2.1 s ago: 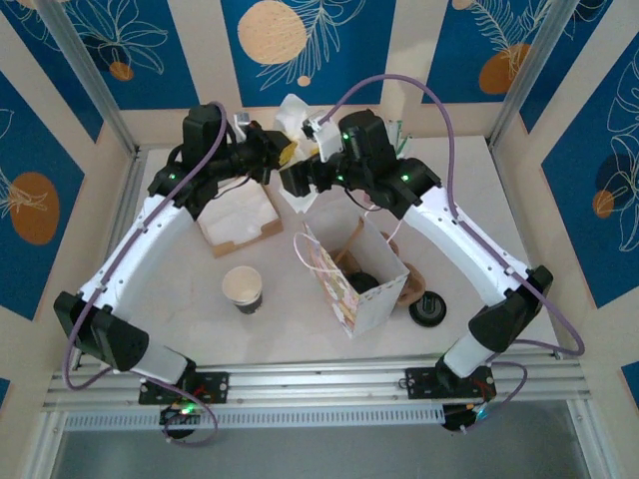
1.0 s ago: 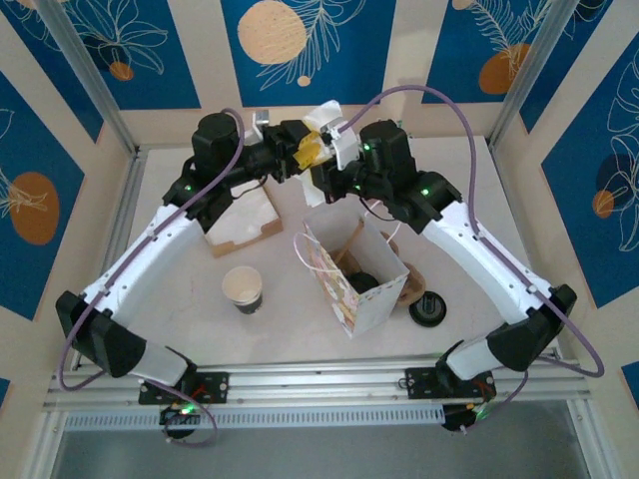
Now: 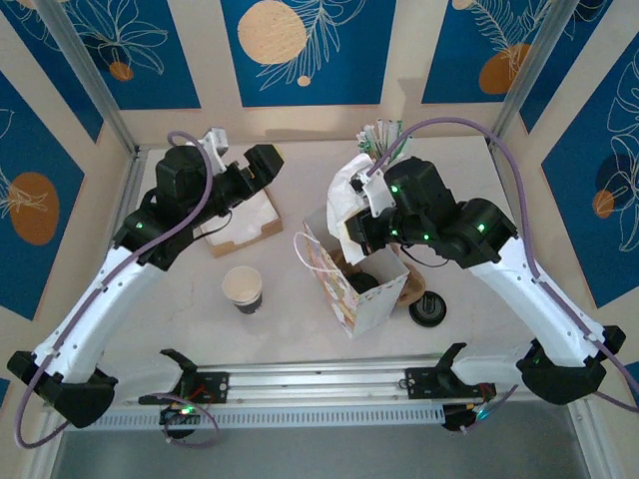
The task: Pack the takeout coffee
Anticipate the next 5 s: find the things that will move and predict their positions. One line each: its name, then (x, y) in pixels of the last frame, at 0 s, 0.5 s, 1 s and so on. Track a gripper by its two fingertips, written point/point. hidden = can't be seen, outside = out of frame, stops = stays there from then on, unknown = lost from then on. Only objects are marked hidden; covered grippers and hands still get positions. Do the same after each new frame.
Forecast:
white paper napkin: (349, 207) (346, 235) (343, 247) (341, 250) (337, 253) (333, 253) hidden hidden (330, 251) stops
white paper bag with handles: (355, 266) (355, 266) (355, 266) (353, 264) (351, 263) (347, 260) (343, 258) stops
coffee cup with black lid: (361, 288) (361, 288) (361, 288) (359, 286) (356, 284) (352, 282) (348, 280) stops
brown wrapped straw: (346, 249) hidden hidden hidden hidden hidden hidden hidden (354, 260) stops
robot's left gripper: (257, 175)/(281, 155) (259, 197)/(284, 187) (282, 204)/(300, 199) (297, 209)/(312, 205) (297, 207)/(312, 203) (290, 203)/(305, 199) (282, 199)/(296, 194) (282, 202)/(298, 196) (280, 200)/(296, 194) (275, 193)/(292, 187) (266, 186)/(285, 180)
robot's right gripper: (348, 225)/(349, 224) (344, 247)/(345, 246) (338, 253)/(339, 252) (334, 254)/(335, 253) (328, 254)/(330, 254) (325, 257)/(326, 256) (319, 257)/(320, 257) (316, 253)/(325, 251) (315, 245)/(332, 240) (317, 237)/(338, 231) (318, 231)/(345, 222)

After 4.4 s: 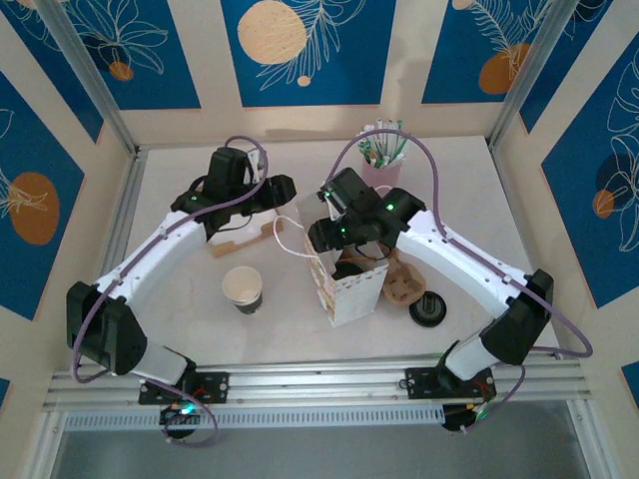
robot's left gripper: (277, 194)/(293, 188) (268, 187)/(287, 181) (243, 180)/(270, 175) (193, 193)/(228, 190) (167, 225)/(205, 219) (180, 227)/(220, 221) (165, 244)/(202, 236) (172, 244)/(208, 241) (179, 235)/(214, 233) (187, 228)/(221, 228) (187, 228)/(221, 228)
robot's right gripper: (317, 240)/(337, 234) (318, 231)/(342, 224) (326, 225)/(363, 211) (372, 220)/(412, 203) (399, 239)/(441, 225) (431, 218)/(472, 225) (443, 223)/(475, 237) (441, 226)/(472, 240) (422, 226)/(454, 234) (408, 222)/(442, 223) (407, 222)/(440, 223)

